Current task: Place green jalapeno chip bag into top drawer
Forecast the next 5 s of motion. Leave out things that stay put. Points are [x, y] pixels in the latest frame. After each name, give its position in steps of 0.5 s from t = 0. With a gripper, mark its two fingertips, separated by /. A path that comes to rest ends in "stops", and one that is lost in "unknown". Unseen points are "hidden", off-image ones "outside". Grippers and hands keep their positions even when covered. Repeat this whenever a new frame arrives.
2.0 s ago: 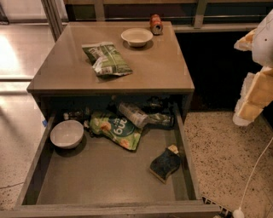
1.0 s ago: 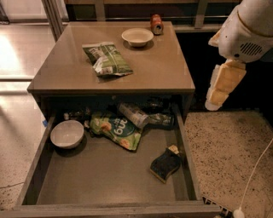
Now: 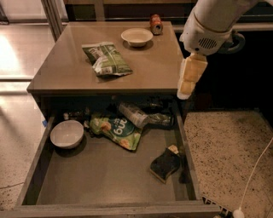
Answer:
robot gripper with yellow fingers: [183, 97]/[180, 40] [175, 87]/[173, 31] [169, 83]/[167, 30] [168, 83]/[165, 34] [165, 84]/[162, 41] [157, 80]/[156, 39] [150, 76]/[150, 37] [139, 72]/[141, 34] [131, 70]/[134, 34] [122, 69]/[126, 34] [112, 64]/[116, 33]

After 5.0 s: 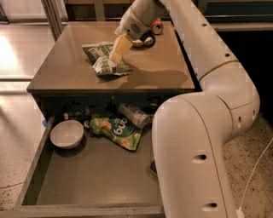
robot gripper with yellow fingers: [112, 64]/[116, 33] [110, 66]/[115, 34] [108, 68]/[114, 35] [105, 69]/[111, 35] [97, 68]/[104, 35] [93, 75]/[101, 43] [92, 77]/[99, 45] [97, 73]/[105, 43] [107, 69]/[116, 45] [105, 69]/[113, 45] [103, 71]/[110, 47]

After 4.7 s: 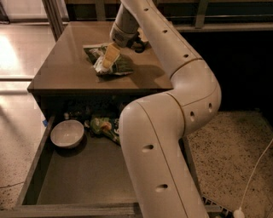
green jalapeno chip bag: [108, 60] [108, 60] [107, 62] [107, 63] [107, 63] [106, 63] [106, 62] [106, 61] [107, 59] [112, 60] [116, 60]
robot gripper with yellow fingers: [104, 69]/[111, 45] [102, 72]/[109, 48] [101, 75]/[108, 52] [101, 78]/[107, 55] [100, 78]/[107, 58] [100, 77]/[106, 61] [100, 76]/[105, 63] [101, 75]/[105, 64] [103, 72]/[107, 62] [108, 74]/[112, 63] [113, 75]/[117, 64]

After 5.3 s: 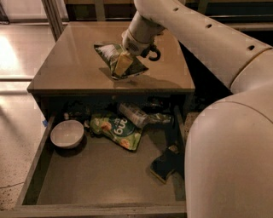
green jalapeno chip bag: [119, 60] [126, 70] [125, 70] [123, 64] [125, 61] [133, 71] [141, 83] [143, 92] [146, 101] [146, 110] [143, 121]
robot gripper with yellow fingers: [117, 76]/[120, 64] [123, 85]/[126, 74] [122, 85]/[125, 74] [120, 80]/[123, 68] [123, 77]/[125, 65] [130, 88]/[133, 76] [139, 101]/[141, 88] [141, 109]/[143, 96] [143, 117]/[145, 105] [143, 126]/[145, 114] [139, 137]/[141, 125]

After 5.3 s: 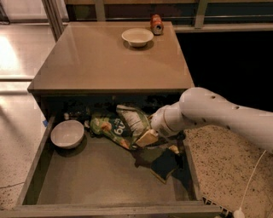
green jalapeno chip bag: [141, 129] [142, 135] [141, 142] [139, 149] [136, 156] [132, 159] [129, 161] [126, 165] [124, 166] stops
robot gripper with yellow fingers: [137, 145]/[139, 132] [138, 151]/[140, 139] [137, 159]/[139, 146] [135, 166]/[137, 153] [132, 171]/[134, 158] [129, 175]/[131, 162] [126, 178]/[128, 165] [123, 181]/[125, 168] [122, 182]/[124, 169] [122, 182]/[124, 169] [121, 182]/[124, 166]

